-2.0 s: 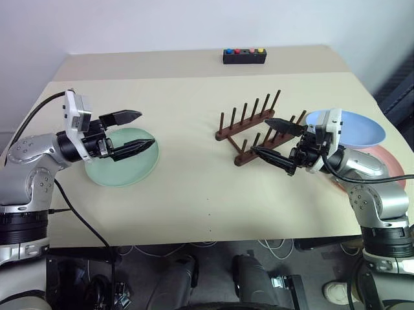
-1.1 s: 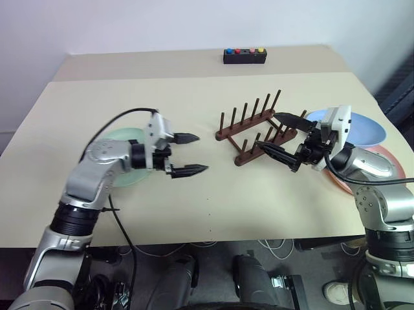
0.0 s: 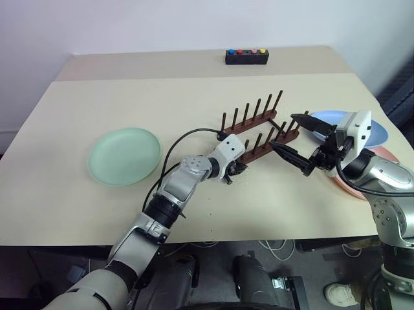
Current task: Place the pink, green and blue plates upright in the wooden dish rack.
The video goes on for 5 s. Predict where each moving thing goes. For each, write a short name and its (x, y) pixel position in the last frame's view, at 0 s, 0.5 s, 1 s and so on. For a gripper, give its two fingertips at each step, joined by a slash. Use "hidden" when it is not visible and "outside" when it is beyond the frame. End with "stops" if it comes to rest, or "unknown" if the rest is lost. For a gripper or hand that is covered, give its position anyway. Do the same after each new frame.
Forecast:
wooden dish rack: (258, 132) (260, 135) (260, 144) (260, 145) (260, 145) (260, 145) (263, 143) (257, 127) (254, 125) stops
left gripper: (242, 159)/(248, 166) (240, 161)/(244, 166) (230, 162)/(234, 171) (224, 156)/(230, 177) (213, 166)/(215, 174) (234, 175)/(235, 178) (239, 170)/(241, 173) (230, 146)/(232, 149) (226, 145)/(228, 148) (222, 144)/(226, 166) (212, 131)/(213, 154)
right gripper: (290, 115)/(268, 142) (293, 119)/(271, 145) (298, 122)/(277, 149) (299, 123)/(278, 150) (290, 158)/(282, 169) (288, 171)/(286, 174) (284, 165)/(282, 168) (276, 148)/(274, 150) (273, 145)/(271, 148) (307, 143)/(289, 165) (353, 174)/(328, 191)

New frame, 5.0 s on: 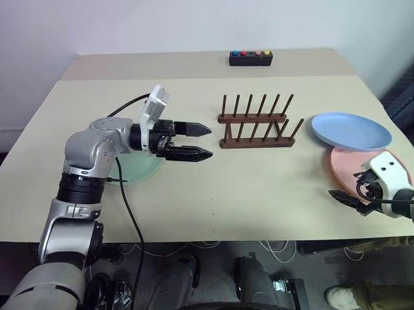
pink plate: (367, 171) (377, 172) (364, 135) (351, 97) (325, 52) (311, 76) (296, 101) stops
blue plate: (348, 130) (354, 132) (349, 134) (345, 136) (342, 134) (337, 132) stops
left gripper: (212, 131)/(213, 154) (215, 130)/(216, 155) (215, 127)/(217, 152) (215, 124)/(218, 150) (214, 109)/(219, 136) (211, 109)/(217, 137) (211, 109)/(217, 137) (211, 110)/(217, 138) (159, 89)/(175, 110) (83, 136)/(85, 139) (96, 143)/(96, 147)
right gripper: (353, 174)/(328, 191) (359, 174)/(349, 186) (363, 138)/(356, 144) (367, 101)/(364, 103) (343, 43)/(340, 45) (328, 68)/(325, 70) (311, 85)/(307, 87) (322, 72)/(312, 77) (311, 82)/(311, 119) (271, 105)/(270, 143) (269, 106)/(267, 143)

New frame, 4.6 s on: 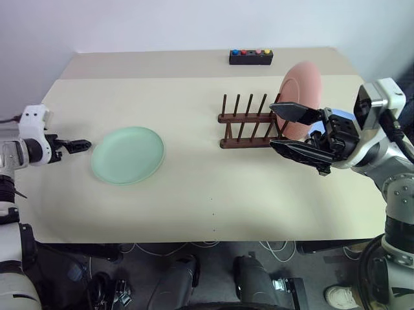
green plate: (125, 157) (125, 157) (125, 157) (127, 155) (139, 126) (164, 39) (194, 36) (220, 34) (231, 31) (256, 10) (291, 41)
left gripper: (89, 141)/(92, 145) (97, 144)/(97, 147) (104, 149)/(102, 152) (106, 158)/(104, 159) (111, 130)/(110, 132) (135, 64)/(138, 67) (160, 63)/(162, 66) (182, 61)/(184, 65) (184, 63)/(189, 68) (159, 84)/(174, 91) (168, 99)/(181, 115)
right gripper: (269, 105)/(269, 142) (269, 107)/(267, 143) (269, 108)/(266, 143) (273, 109)/(268, 142) (264, 107)/(255, 144) (220, 67)/(208, 121) (214, 73)/(209, 111) (210, 80)/(210, 102) (212, 78)/(212, 83) (240, 23)/(232, 28) (309, 7)/(305, 6)

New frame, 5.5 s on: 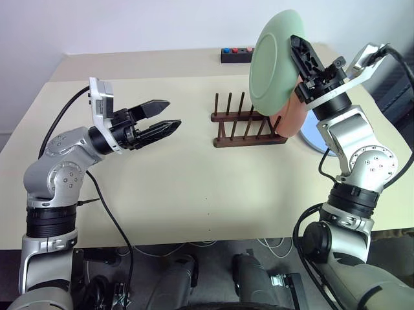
green plate: (277, 63) (268, 79) (264, 88) (261, 99) stops
blue plate: (337, 132) (337, 132) (337, 132) (337, 132) (337, 132) (338, 133) (341, 134) (344, 135) (333, 115) (300, 64) (267, 12)
left gripper: (170, 102)/(182, 121) (171, 103)/(183, 123) (172, 104)/(183, 123) (172, 105)/(184, 124) (179, 116)/(190, 136) (196, 134)/(207, 155) (211, 136)/(225, 158) (226, 138)/(243, 161) (225, 138)/(243, 161) (205, 129)/(223, 151) (186, 120)/(204, 140)
right gripper: (296, 36)/(291, 36) (279, 59)/(275, 58) (270, 68)/(266, 68) (275, 63)/(262, 65) (313, 74)/(288, 86) (342, 107)/(320, 127) (337, 122)/(319, 136) (331, 136)/(318, 144) (325, 121)/(316, 125) (318, 66)/(311, 68) (312, 11)/(306, 11)

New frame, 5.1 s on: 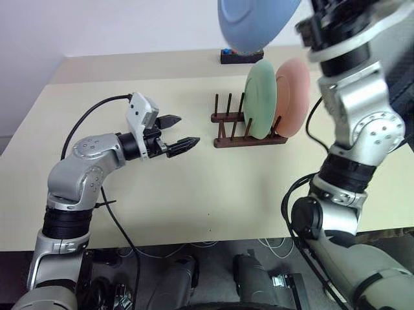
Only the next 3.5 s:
blue plate: (260, 2) (248, 35) (238, 60) (231, 84) (228, 94) (227, 101) stops
left gripper: (182, 118)/(200, 138) (176, 116)/(194, 137) (175, 114)/(193, 137) (174, 113)/(192, 136) (175, 113)/(193, 136) (176, 113)/(193, 136) (175, 111)/(192, 135) (173, 108)/(190, 132)
right gripper: (310, 0)/(305, 0) (278, 20)/(273, 20) (255, 46)/(251, 45) (236, 70)/(232, 69) (231, 75)/(227, 74) (236, 76)/(225, 75) (262, 65)/(242, 75) (283, 54)/(262, 77)

